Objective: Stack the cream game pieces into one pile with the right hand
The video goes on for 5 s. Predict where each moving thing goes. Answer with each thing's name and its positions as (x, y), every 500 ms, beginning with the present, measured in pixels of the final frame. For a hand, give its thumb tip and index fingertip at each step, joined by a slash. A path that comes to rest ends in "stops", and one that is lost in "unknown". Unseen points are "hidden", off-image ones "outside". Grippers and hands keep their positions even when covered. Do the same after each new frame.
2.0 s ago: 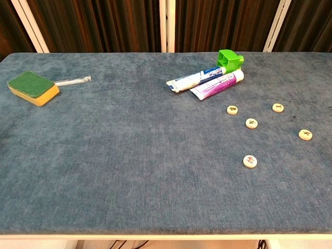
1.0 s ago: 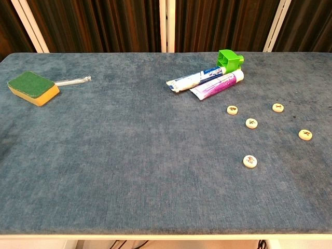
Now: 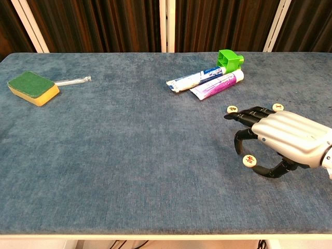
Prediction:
cream game piece with red character: (250, 161) (251, 155) (255, 129) (253, 120) stops
right robot hand: (254, 168)/(239, 153) (254, 162)/(246, 151) (258, 135)/(250, 123) (256, 126)/(249, 115) (257, 126)/(250, 115) (257, 127)/(248, 115) (257, 122)/(244, 107) (254, 102)/(241, 85) (247, 105)/(234, 88) (241, 111)/(232, 95) (237, 115)/(230, 102)

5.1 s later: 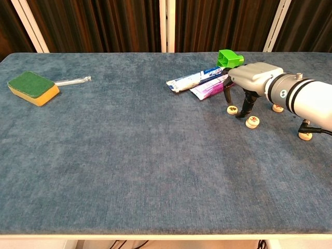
cream game piece with black character: (232, 110) (232, 109) (235, 103) (251, 98) (259, 113) (258, 115) (255, 117) stops
right robot hand: (237, 116)/(229, 104) (235, 114)/(230, 104) (238, 108)/(233, 98) (256, 103)/(249, 92) (263, 118)/(256, 107) (262, 120)/(255, 110) (260, 122)/(253, 111) (263, 124)/(250, 111) (268, 127)/(251, 111) (269, 127)/(252, 110) (286, 128)/(269, 110)

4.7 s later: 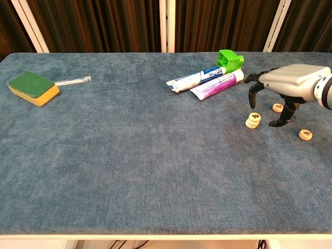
cream game piece with black character: (306, 135) (306, 135) (306, 135) (306, 135) (301, 128) (285, 117) (264, 112) (258, 114) stops
right robot hand: (270, 124)/(253, 107) (297, 131)/(280, 112) (315, 141)/(300, 122) (312, 142)/(300, 127) (306, 135)/(297, 122) (289, 123)/(282, 111) (268, 117)/(260, 106) (262, 119)/(255, 108) (262, 118)/(253, 106) (272, 111)/(259, 96) (294, 107)/(282, 93)

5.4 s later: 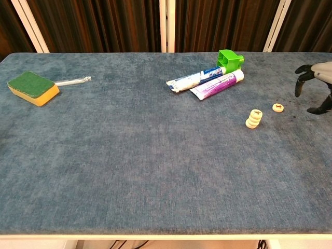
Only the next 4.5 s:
cream game piece with red character: (278, 108) (278, 108) (278, 108) (278, 107) (275, 103) (264, 98) (260, 106) (258, 111) stops
right robot hand: (308, 110)/(297, 96) (290, 112)/(279, 98) (283, 113)/(273, 100) (280, 114)/(273, 104) (275, 108)/(269, 100) (266, 103)/(258, 94) (262, 111)/(254, 102) (260, 117)/(252, 107) (261, 116)/(251, 105) (265, 112)/(248, 95)

